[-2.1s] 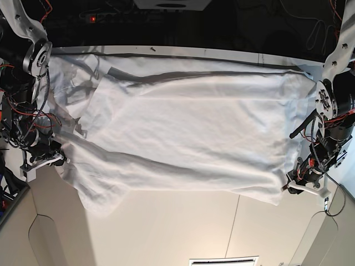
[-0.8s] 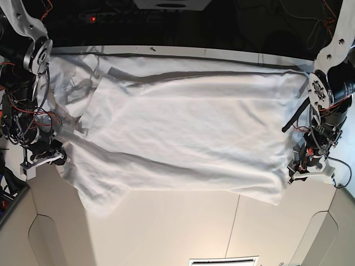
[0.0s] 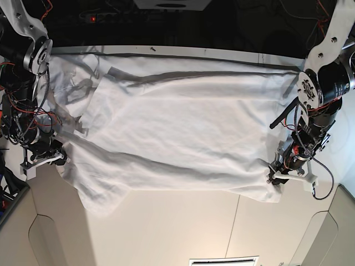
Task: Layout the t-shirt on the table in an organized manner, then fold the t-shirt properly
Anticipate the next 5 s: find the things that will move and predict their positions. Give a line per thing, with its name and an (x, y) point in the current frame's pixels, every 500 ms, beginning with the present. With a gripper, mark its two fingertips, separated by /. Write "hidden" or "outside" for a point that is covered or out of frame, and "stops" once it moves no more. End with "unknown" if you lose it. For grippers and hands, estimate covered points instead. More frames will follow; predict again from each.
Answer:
white t-shirt: (172, 127) (171, 128) (170, 132) (171, 131) (170, 126) (169, 120) (166, 113) (165, 111) stops
robot's left gripper: (275, 174)/(268, 179) (271, 176)/(271, 176) (288, 189)/(287, 189) (294, 178)/(293, 178) (317, 167)/(316, 167) (316, 158)/(316, 158) (324, 131)/(323, 131) (312, 112)/(312, 112) (317, 114)/(311, 114) (353, 131)/(348, 133) (351, 131)/(346, 134)
robot's right gripper: (61, 162)/(60, 161) (62, 162)/(60, 161) (57, 173)/(56, 172) (62, 179)/(61, 178) (63, 181)/(62, 180) (59, 152)/(58, 152) (47, 152)/(45, 151) (45, 147)/(44, 147) (46, 146)/(36, 144) (42, 171)/(32, 170) (54, 149)/(54, 149)

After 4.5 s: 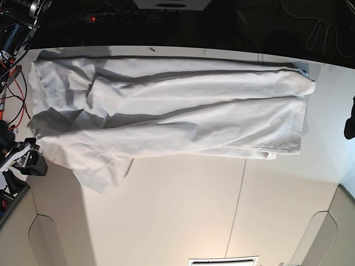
robot's left gripper: (353, 131)/(348, 133) (351, 131)/(346, 134) (351, 131)/(346, 133) (342, 129)/(342, 129) (286, 130)/(285, 130) (287, 121)/(287, 121) (289, 128)/(289, 128) (286, 128)/(285, 128) (286, 128)/(285, 128) (284, 128)/(284, 128) (281, 128)/(281, 128)
robot's right gripper: (42, 171)/(32, 170) (54, 149)/(54, 149) (45, 113)/(45, 113) (43, 157)/(43, 157) (48, 140)/(48, 140) (43, 118)/(43, 118) (42, 139)/(42, 139) (42, 189)/(34, 186) (91, 178)/(79, 174) (87, 192)/(87, 191) (117, 171)/(117, 171)

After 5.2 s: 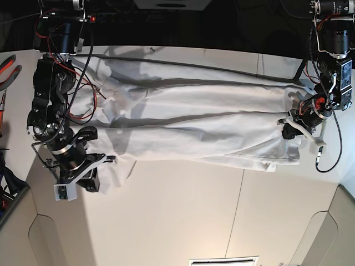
white t-shirt: (165, 114) (165, 114) (165, 113) (165, 111) (165, 110) (165, 110) (165, 110) (168, 110) (172, 112) stops
robot's left gripper: (281, 128)/(280, 128) (280, 128)/(280, 128) (279, 129)/(279, 129) (279, 129)/(279, 129) (279, 129)/(279, 129) (281, 156)/(277, 156) (225, 156)/(224, 156) (144, 127)/(144, 127) (155, 119)/(155, 119) (158, 126)/(157, 125) (145, 146)/(145, 145)
robot's right gripper: (96, 187)/(96, 187) (95, 187)/(81, 184) (96, 175)/(95, 175) (113, 170)/(112, 170) (152, 114)/(150, 114) (168, 135)/(155, 143) (101, 147)/(100, 147) (100, 141)/(100, 141) (98, 121)/(98, 121) (79, 86)/(79, 86) (67, 87)/(67, 87)

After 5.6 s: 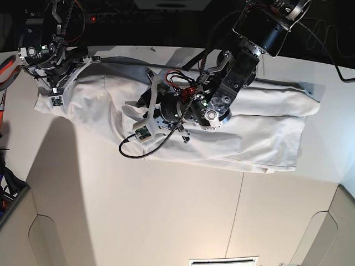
robot's left gripper: (147, 115)/(140, 102) (151, 116)/(151, 115) (179, 137)/(178, 136) (207, 140)/(196, 132) (202, 152)/(191, 142) (200, 157)/(189, 147) (208, 157)/(197, 147) stops
robot's right gripper: (70, 78)/(70, 78) (72, 78)/(71, 78) (72, 78)/(71, 78) (69, 77)/(69, 77) (56, 102)/(55, 102) (74, 102)/(57, 106) (84, 92)/(70, 91) (59, 93)/(52, 96) (45, 90)/(35, 106) (62, 77)/(55, 95) (71, 78)/(64, 95)

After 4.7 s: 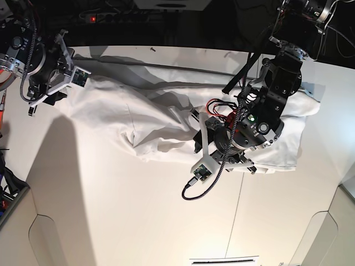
white t-shirt: (176, 113) (176, 113) (176, 114) (173, 114) (172, 114) stops
robot's left gripper: (207, 157)/(196, 147) (208, 157)/(197, 147) (208, 157)/(197, 147) (207, 158)/(196, 149) (164, 140)/(159, 134) (141, 136)/(140, 135) (159, 117)/(158, 116) (162, 117)/(161, 116) stops
robot's right gripper: (71, 79)/(64, 97) (76, 78)/(69, 95) (71, 103)/(71, 103) (73, 141)/(73, 141) (62, 142)/(62, 142) (66, 147)/(66, 147) (61, 140)/(60, 140) (55, 150)/(55, 151) (58, 152)/(54, 154) (56, 139)/(44, 145) (69, 148)/(56, 155)

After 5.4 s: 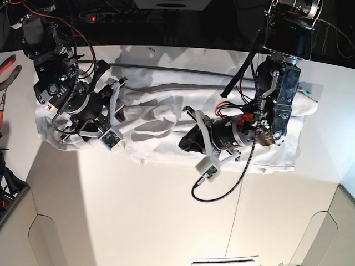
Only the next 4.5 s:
white t-shirt: (169, 115) (169, 115) (169, 115) (169, 115) (168, 115) (166, 115) (165, 115) (161, 114) (156, 115) (152, 116)
robot's left gripper: (185, 144)/(184, 144) (260, 174)/(259, 174) (331, 157)/(319, 161) (318, 132)/(309, 138) (311, 126)/(304, 134) (291, 130)/(283, 136) (278, 128)/(273, 131) (269, 132)/(269, 133) (262, 144)/(262, 145) (237, 153)/(236, 154)
robot's right gripper: (121, 122)/(108, 133) (184, 118)/(172, 130) (198, 123)/(185, 134) (197, 120)/(184, 132) (197, 120)/(184, 132) (197, 120)/(184, 131) (197, 120)/(184, 132) (175, 132)/(161, 141) (104, 154)/(104, 154) (105, 130)/(105, 130)

